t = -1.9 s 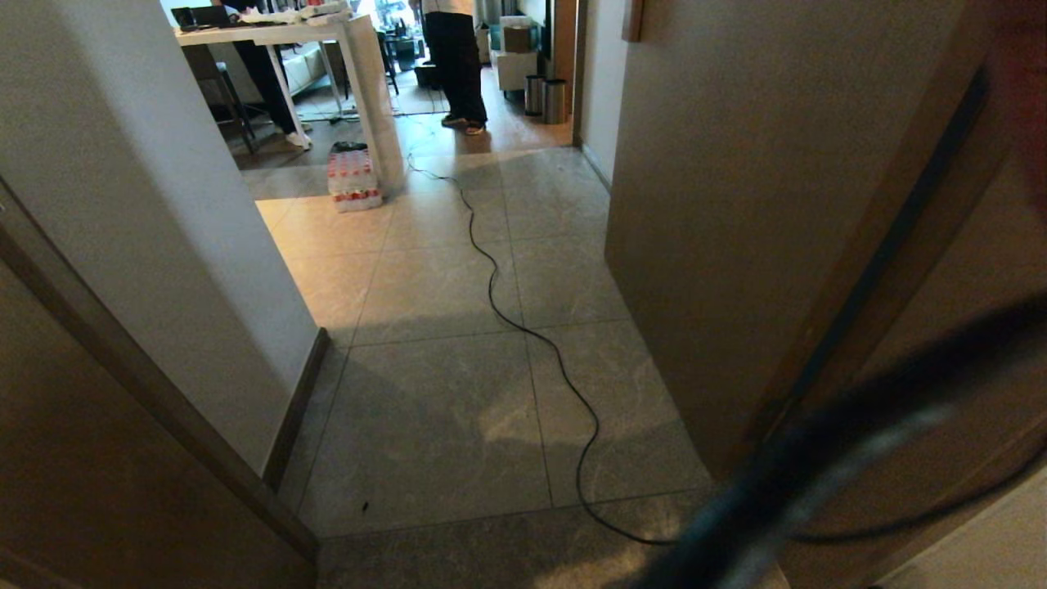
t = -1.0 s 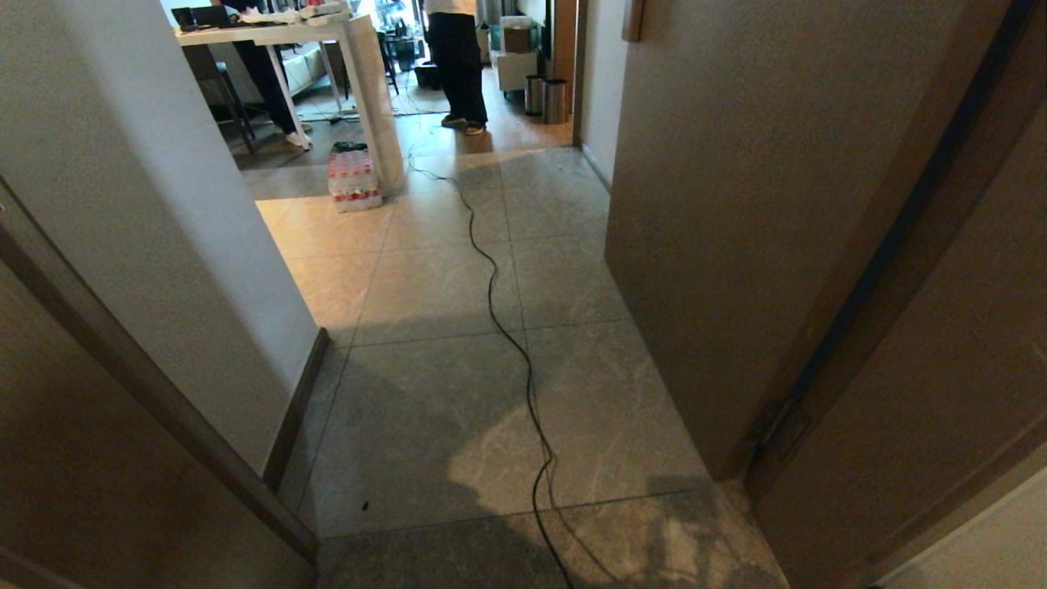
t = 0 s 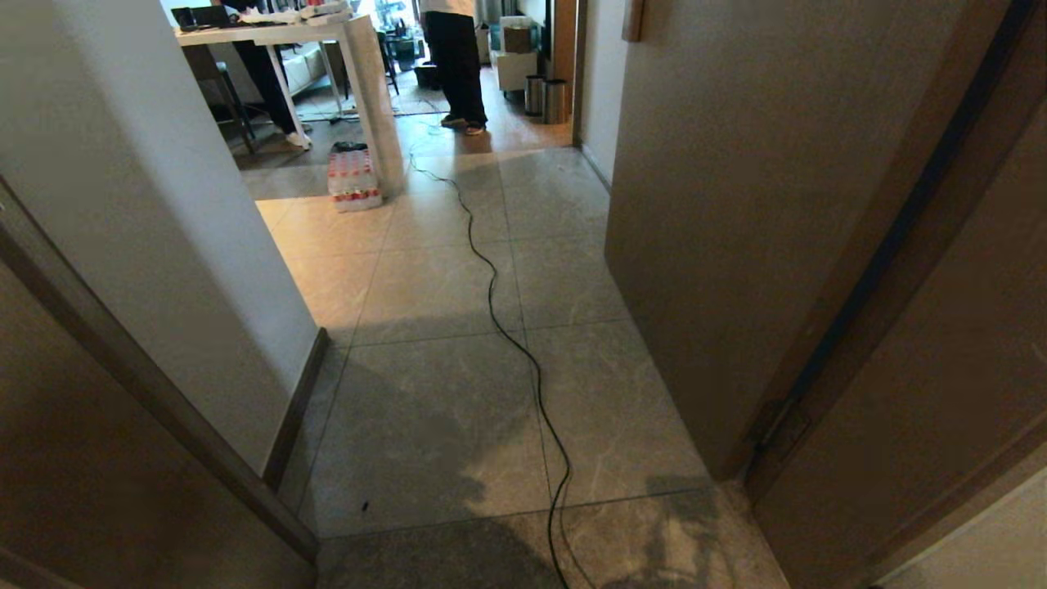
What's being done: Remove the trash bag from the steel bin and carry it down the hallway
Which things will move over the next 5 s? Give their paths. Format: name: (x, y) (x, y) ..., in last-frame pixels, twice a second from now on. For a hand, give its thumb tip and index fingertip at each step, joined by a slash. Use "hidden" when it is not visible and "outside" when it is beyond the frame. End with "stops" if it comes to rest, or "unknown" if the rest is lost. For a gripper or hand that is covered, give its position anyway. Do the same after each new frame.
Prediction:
black cable: (537, 366) (537, 366) (583, 383) (638, 402) (658, 390) (676, 383) (657, 436) (589, 343) (498, 350) (528, 373) (576, 398)
human hand: outside outside outside outside outside outside (1045, 205)/(952, 276) (680, 115)/(604, 175) (395, 152)/(380, 200) (464, 117)/(460, 179) (586, 69)/(584, 149)

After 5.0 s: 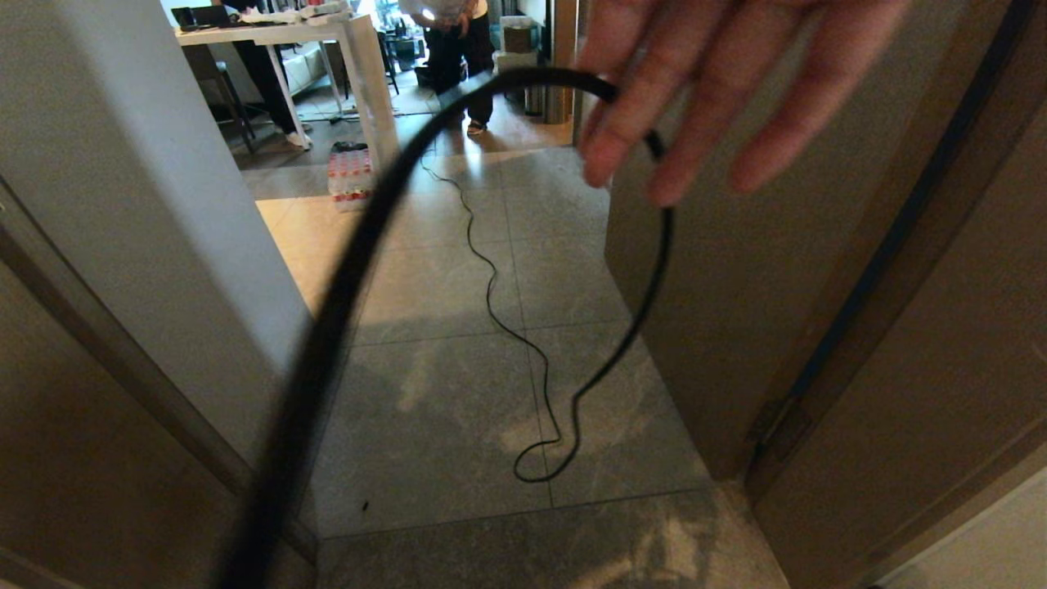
black cable: (576, 398) (628, 398) (628, 393) (659, 282) (493, 341) (448, 366) (461, 360) (463, 362) (442, 361) (447, 360) (461, 361)

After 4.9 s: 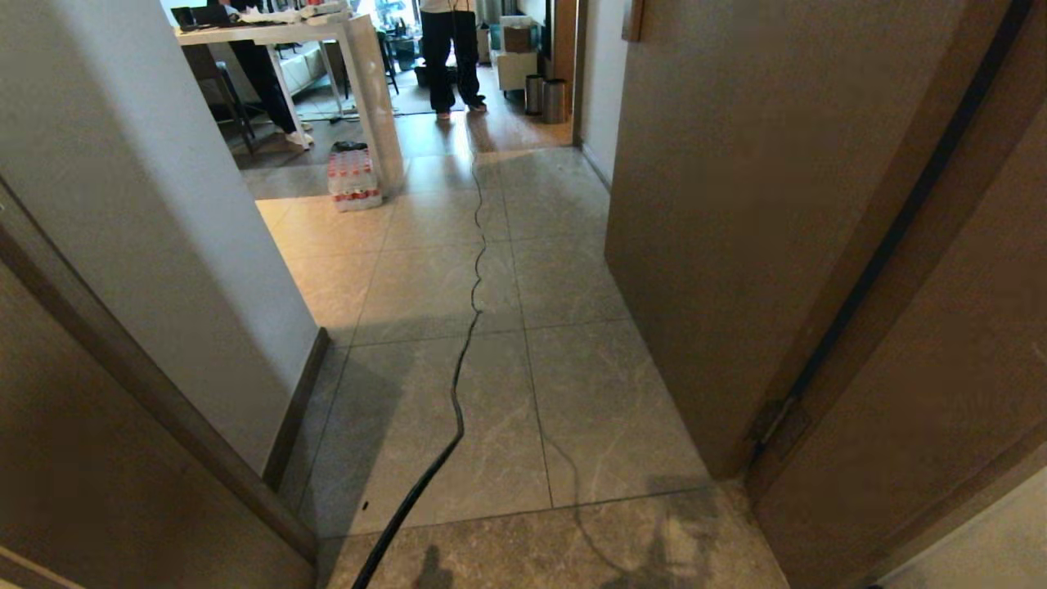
black cable: (460, 360) (463, 363) (464, 363) (466, 363) (459, 360) (467, 360) (451, 350) (415, 354) (447, 358) (469, 361) (440, 364)

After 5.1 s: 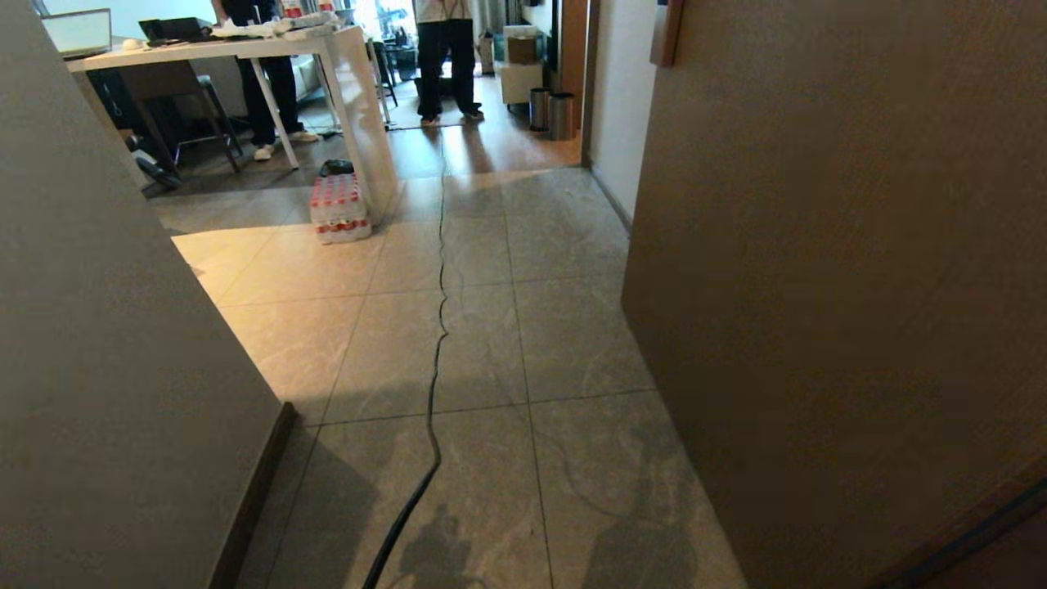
black cable: (435, 365) (461, 368) (486, 363) (464, 369) (473, 375) (470, 369) stops

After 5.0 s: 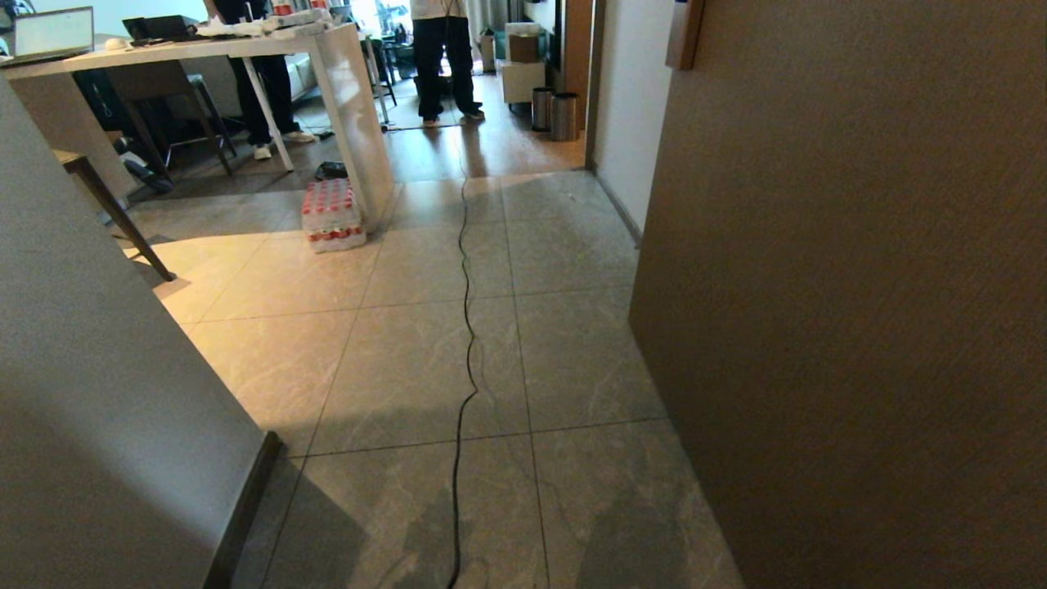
black cable: (468, 362) (468, 362) (468, 362) (468, 361) (469, 359) (486, 357) (488, 358) (492, 358) (489, 358) (487, 357) (465, 358)

